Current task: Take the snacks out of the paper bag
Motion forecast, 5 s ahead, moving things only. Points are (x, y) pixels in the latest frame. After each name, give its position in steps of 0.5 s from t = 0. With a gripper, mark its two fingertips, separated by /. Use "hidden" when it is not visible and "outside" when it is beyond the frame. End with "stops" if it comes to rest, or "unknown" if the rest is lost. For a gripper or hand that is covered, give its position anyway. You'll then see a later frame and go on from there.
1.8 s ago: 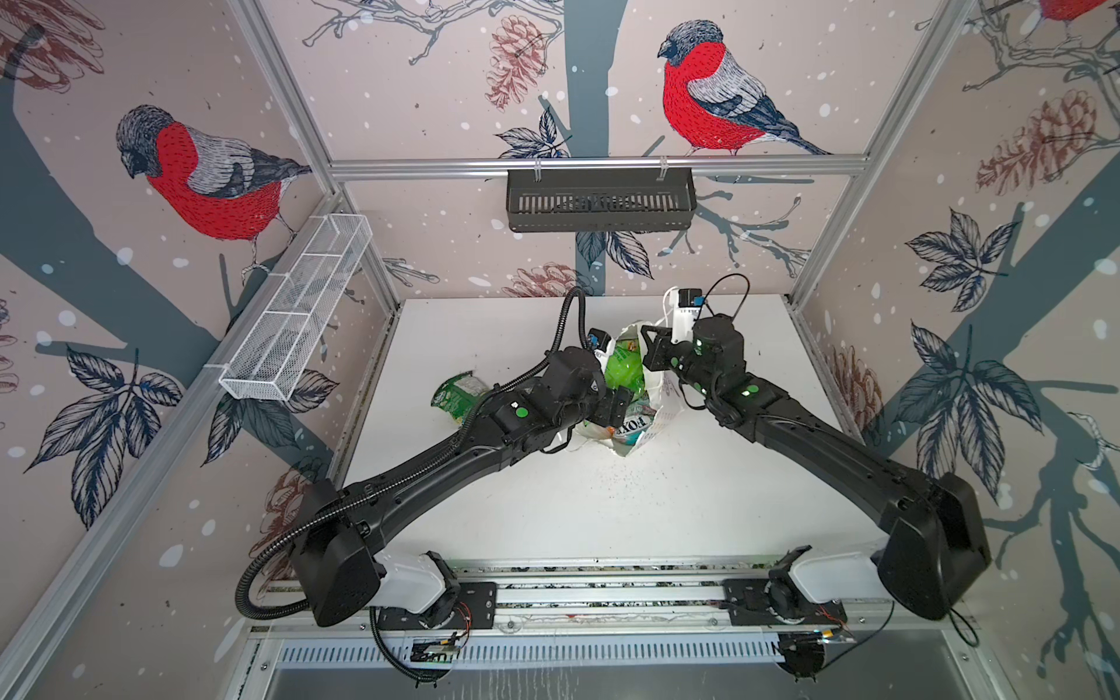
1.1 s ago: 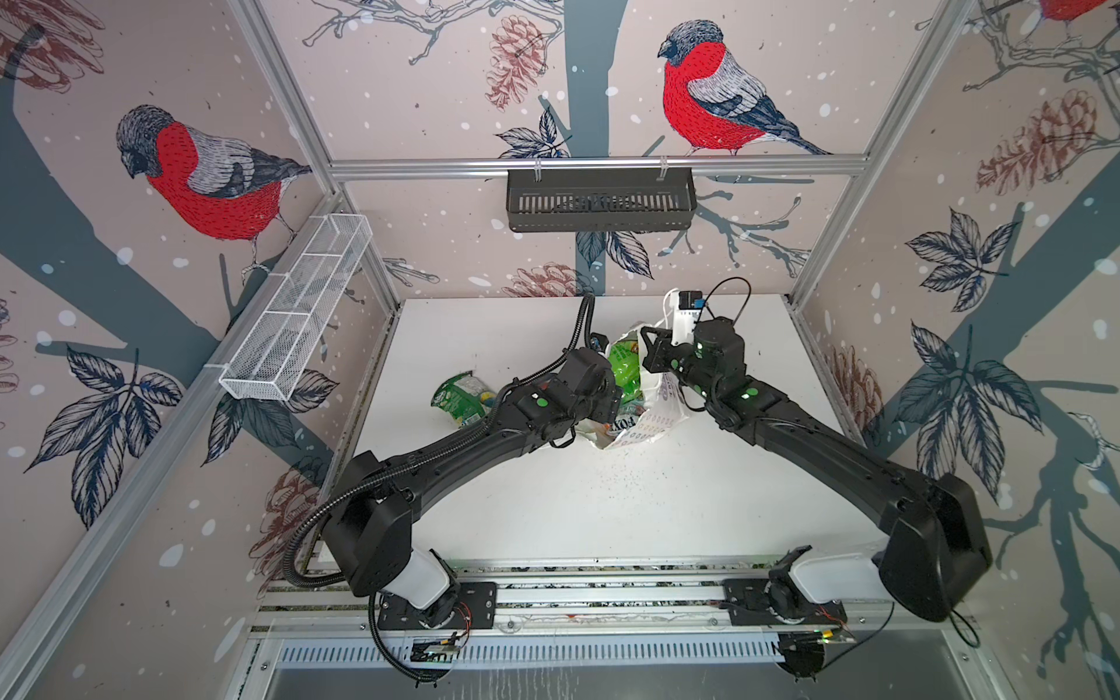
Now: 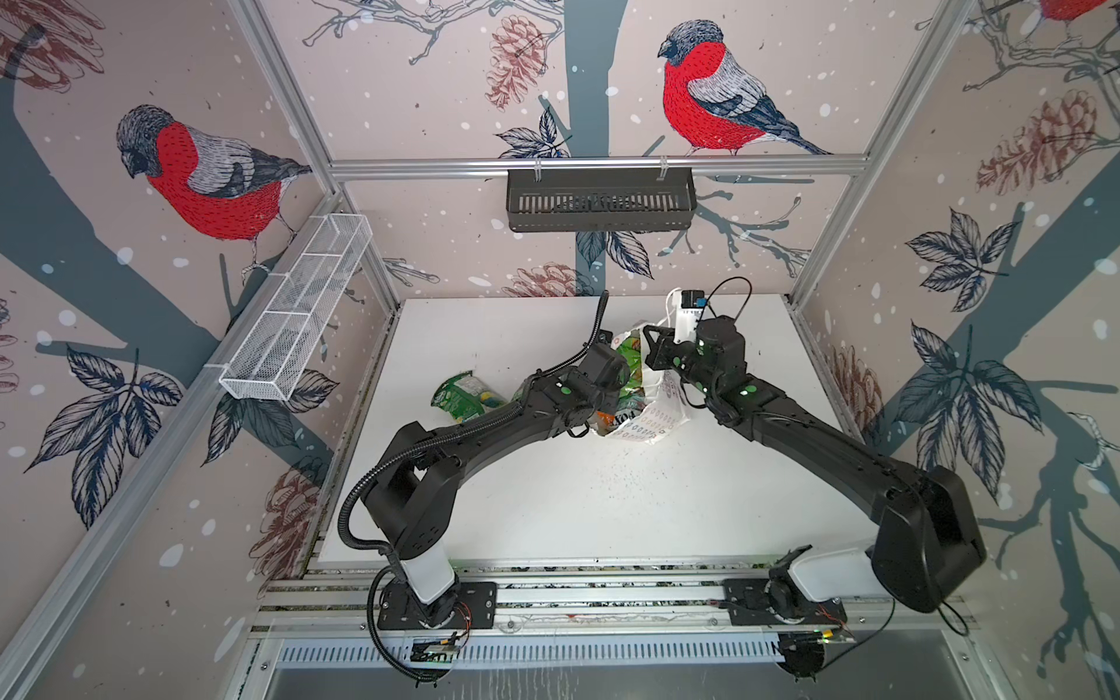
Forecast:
white paper bag: (639, 385) (635, 385) (625, 387) (618, 385) (615, 384) (613, 383) (608, 379) (617, 376) (627, 376) (632, 376) (637, 376)
light green chips bag: (627, 369) (627, 367) (619, 366) (614, 359) (612, 348) (609, 338) (558, 306) (514, 293) (492, 292) (497, 308) (495, 345)
green and yellow snack packet: hidden hidden hidden hidden hidden (614, 389) (617, 378) (626, 376) (633, 376) (639, 376) (644, 378)
robot's left gripper: (599, 382)/(603, 383) (601, 377)/(603, 377) (597, 372)/(598, 373) (595, 364)/(596, 365) (587, 353)/(589, 353) (578, 339)/(579, 339) (527, 314)/(529, 315) (482, 304)/(483, 304) (465, 307)/(466, 307) (465, 316)/(467, 315) (468, 352)/(470, 351)
robot's right gripper: (645, 329)/(645, 329) (645, 329)/(645, 329) (644, 330)/(644, 330) (646, 328)/(646, 328) (647, 328)/(648, 328) (650, 327)/(650, 327) (653, 327)/(653, 327) (664, 328)/(665, 328) (676, 332)/(676, 332) (684, 336)/(684, 336) (685, 339)/(686, 339)

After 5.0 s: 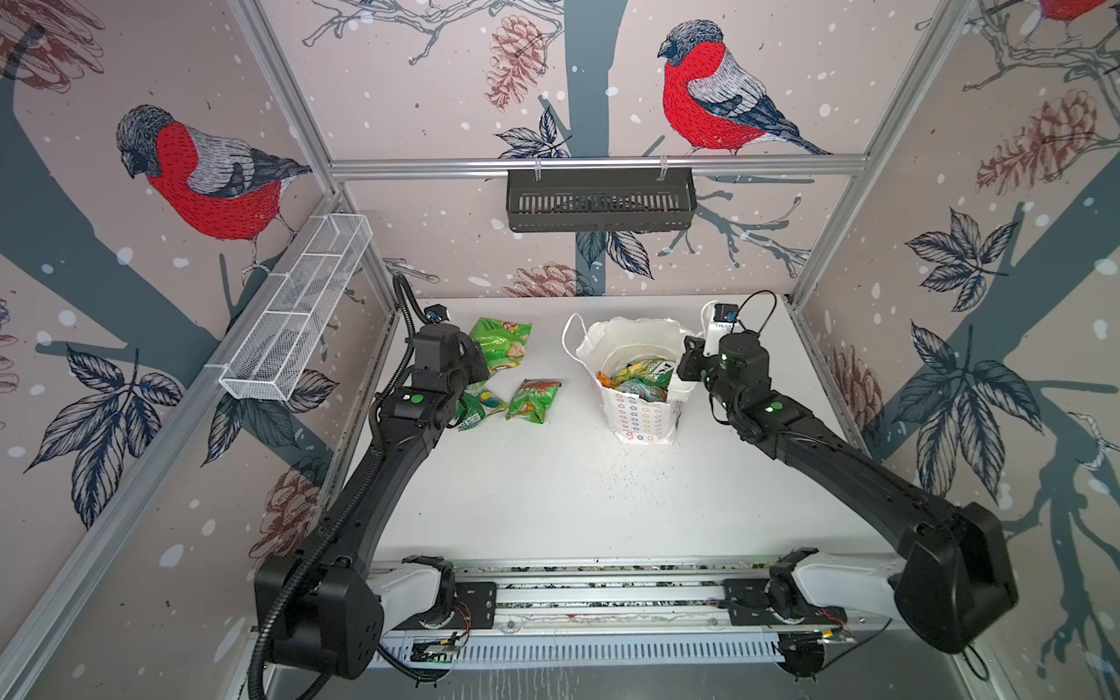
white paper bag: (637, 376) (638, 376) (639, 378) (642, 385) (642, 385) (637, 378) (653, 361) (659, 365) (652, 380) stops
green and yellow snack packet: (644, 378) (645, 378) (646, 378) (647, 378) (647, 378) (640, 376) (655, 359) (665, 357) (656, 371) (653, 378) (653, 383)
robot's left gripper: (468, 352)/(470, 351) (472, 359)/(473, 358) (478, 358)/(480, 358) (456, 357)/(500, 351) (461, 357)/(506, 353) (463, 354)/(509, 354) (471, 355)/(516, 357) (484, 358)/(525, 360) (551, 384)/(588, 393) (597, 397)/(634, 411) (607, 407)/(642, 419)
robot's right gripper: (685, 339)/(686, 339) (685, 342)/(685, 342) (678, 346)/(679, 346) (676, 350)/(676, 350) (678, 345)/(678, 345) (673, 334)/(673, 334) (686, 303)/(686, 303) (647, 317)/(647, 317) (642, 323)/(642, 323) (635, 331)/(635, 331) (637, 335)/(637, 335)

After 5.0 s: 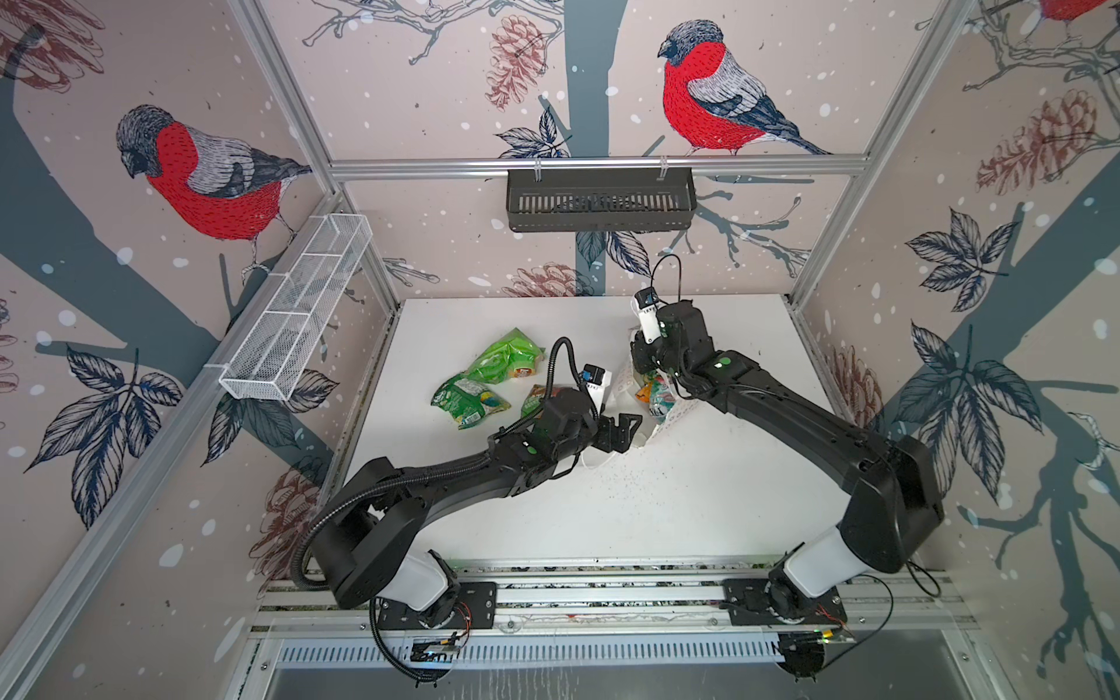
robot's left gripper: (606, 407)/(641, 419) (608, 393)/(646, 403) (606, 391)/(643, 401) (623, 401)/(653, 412) (627, 387)/(656, 396) (639, 372)/(664, 378) (647, 364)/(661, 367) (653, 365)/(655, 365) (645, 370)/(647, 370) (646, 369)/(664, 374) (647, 360)/(676, 369)

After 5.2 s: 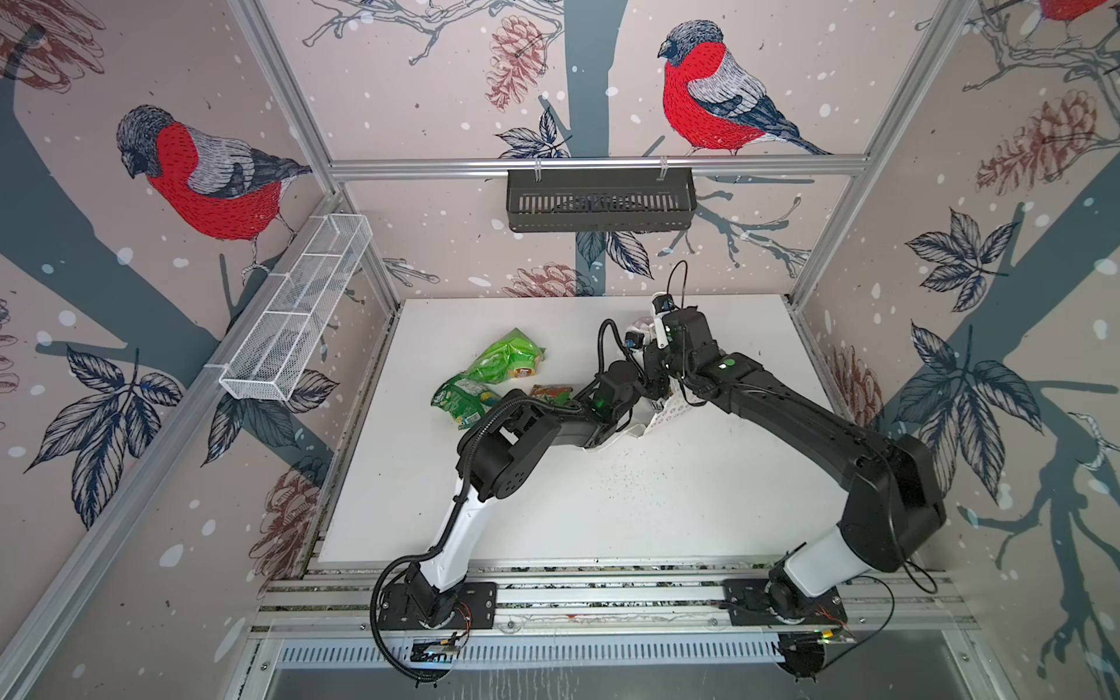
white paper bag: (655, 383) (656, 381) (656, 381) (656, 381) (655, 383) (656, 384) (659, 385) (663, 387) (668, 389) stops
green and yellow snack packet: hidden hidden hidden hidden (644, 371) (642, 371) (639, 372) (635, 377) (632, 383) (628, 387) (617, 386)
robot's left gripper: (647, 355)/(673, 362) (657, 349)/(664, 351) (655, 353)/(657, 353) (651, 356)/(652, 357) (645, 363)/(646, 364) (639, 368)/(641, 368) (632, 372)/(633, 372) (627, 374)/(628, 374) (623, 381)/(625, 381) (620, 386)/(621, 386) (607, 388)/(609, 388)
robot's right gripper: (650, 346)/(650, 346) (650, 343)/(650, 343) (648, 345)/(648, 345) (646, 344)/(646, 344) (647, 345)/(647, 345) (652, 346)/(652, 346) (653, 350)/(653, 350) (654, 355)/(654, 355) (654, 363)/(654, 363) (656, 370)/(656, 370) (659, 374)/(659, 374)

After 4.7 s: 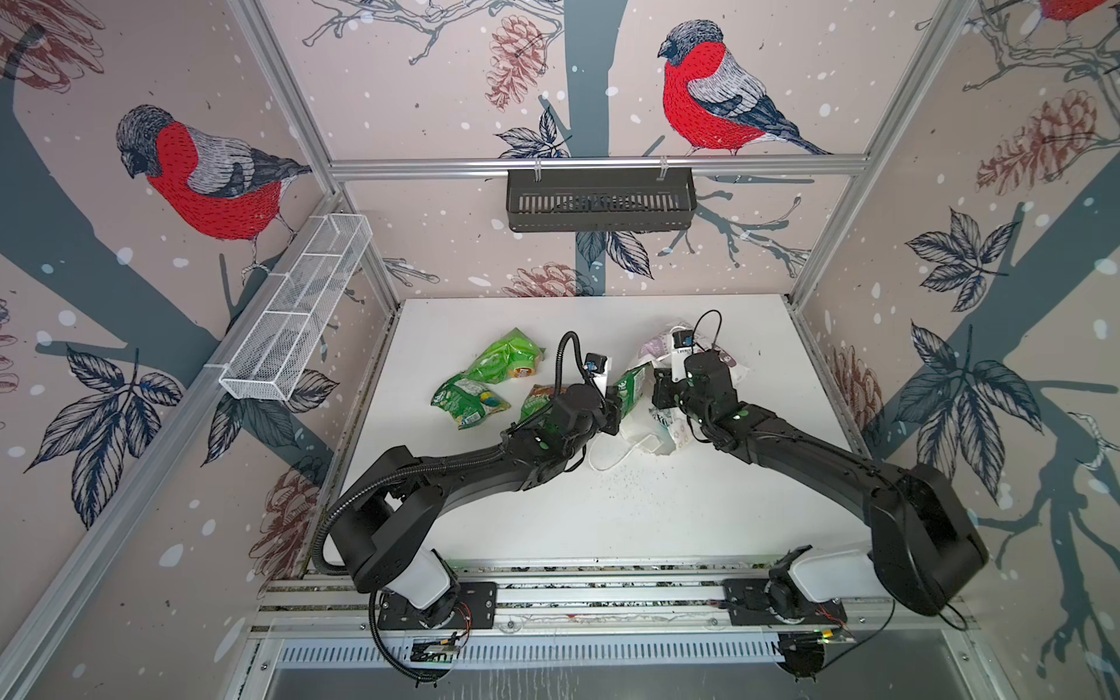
green and yellow snack packet: (627, 389) (610, 385) (569, 372) (511, 352) hidden hidden hidden hidden hidden hidden (404, 436)
robot's left gripper: (616, 388)/(617, 388) (599, 385)/(601, 386) (571, 376)/(572, 376) (500, 358)/(502, 357) (458, 364)/(459, 364) (441, 380)/(442, 380) (435, 384)/(436, 384) (429, 388)/(458, 379) (426, 383)/(470, 372) (432, 373)/(479, 367) (479, 370)/(525, 374)

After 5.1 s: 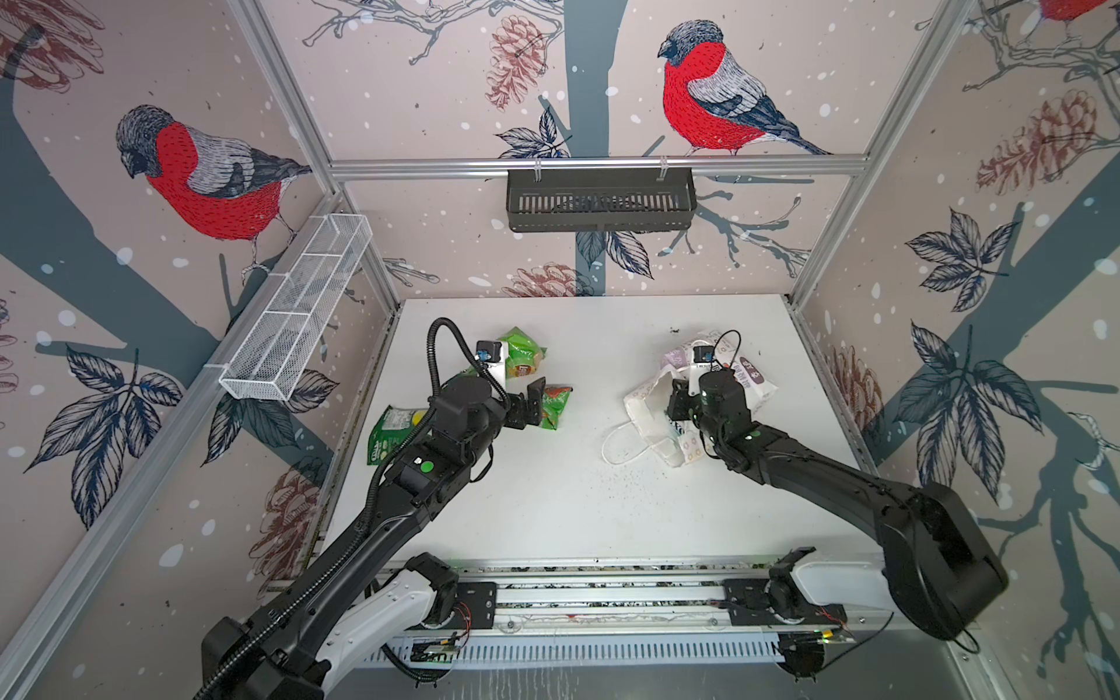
robot's left gripper: (496, 373)/(542, 380) (530, 393)/(575, 404) (546, 417)/(588, 429) (580, 415)/(618, 431) (625, 417)/(659, 440) (649, 431)/(675, 458) (659, 424)/(684, 449) stops
robot's right gripper: (675, 380)/(675, 380) (682, 375)/(682, 375) (680, 373)/(680, 373) (681, 372)/(681, 372) (685, 374)/(685, 374) (688, 377)/(688, 377) (687, 379)/(687, 379) (685, 388)/(697, 387) (692, 389)/(705, 388) stops

